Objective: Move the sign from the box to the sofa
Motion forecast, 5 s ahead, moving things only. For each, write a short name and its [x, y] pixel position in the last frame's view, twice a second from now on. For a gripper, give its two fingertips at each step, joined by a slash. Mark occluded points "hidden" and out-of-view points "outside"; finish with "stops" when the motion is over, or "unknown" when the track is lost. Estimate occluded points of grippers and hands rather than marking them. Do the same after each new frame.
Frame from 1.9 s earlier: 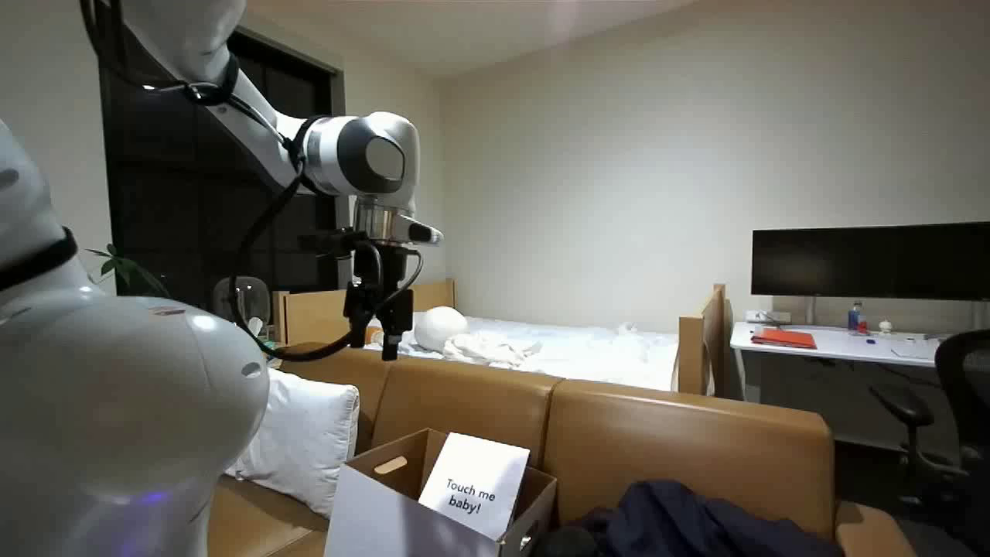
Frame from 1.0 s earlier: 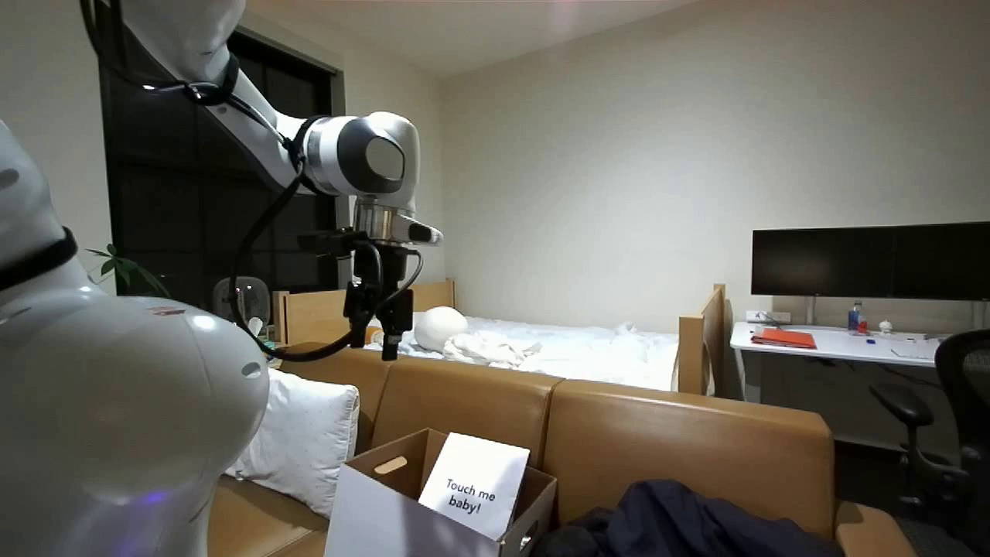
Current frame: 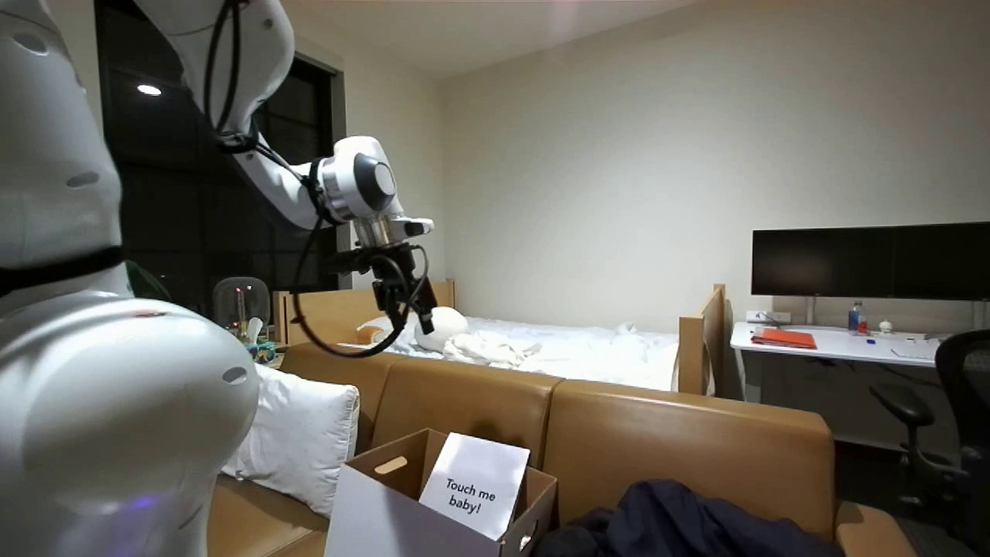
gripper: [426, 333]/[400, 331] [450, 347]/[420, 354] [408, 371]/[378, 375] [416, 374]/[387, 376] [440, 396]/[412, 396] [459, 429]/[433, 425] [462, 444]/[436, 439] [457, 449]/[430, 446] [465, 457]/[437, 456] [470, 458]/[443, 457] [490, 443]/[464, 446]

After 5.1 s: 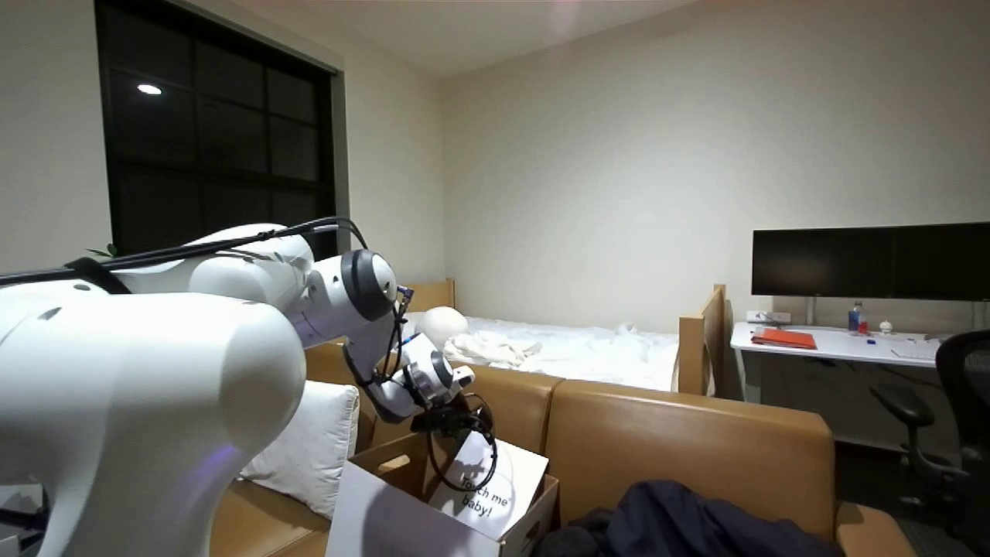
white paper sign with black text: [480, 501] [482, 503] [486, 505] [489, 507] [492, 507] [491, 502] [490, 499] [486, 497] [479, 441] [528, 343] [560, 328]
gripper: [491, 442]/[465, 445] [481, 455]/[458, 458] [475, 460]/[452, 459] [500, 468]/[477, 469] [506, 453]/[488, 456] [503, 455]/[494, 456] [497, 453]/[495, 453] [496, 450]/[496, 450] [481, 391]/[481, 391] [514, 290]/[514, 290] [550, 274]/[550, 274]

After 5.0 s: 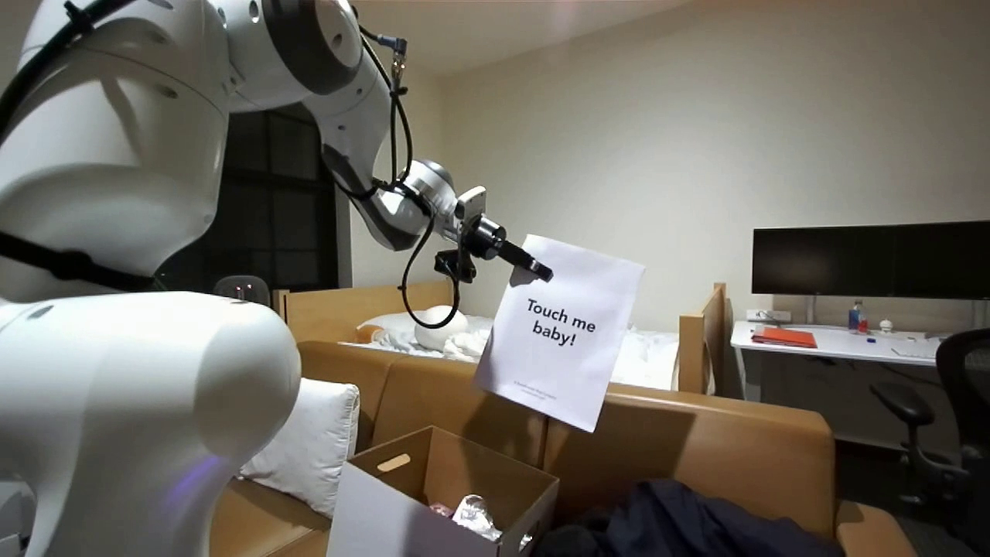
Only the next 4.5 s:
white paper sign with black text: [560, 328] [624, 348] [700, 373] [705, 415] [688, 458] [684, 476] [676, 474] stops
gripper: [550, 274]/[550, 274] [606, 287]/[606, 287] [704, 311]/[704, 311] [668, 362]/[668, 362] [664, 402]/[664, 402] [658, 408]/[659, 405] [654, 345]/[658, 337] [620, 265]/[623, 259] [561, 286]/[564, 287] [518, 320]/[511, 326]

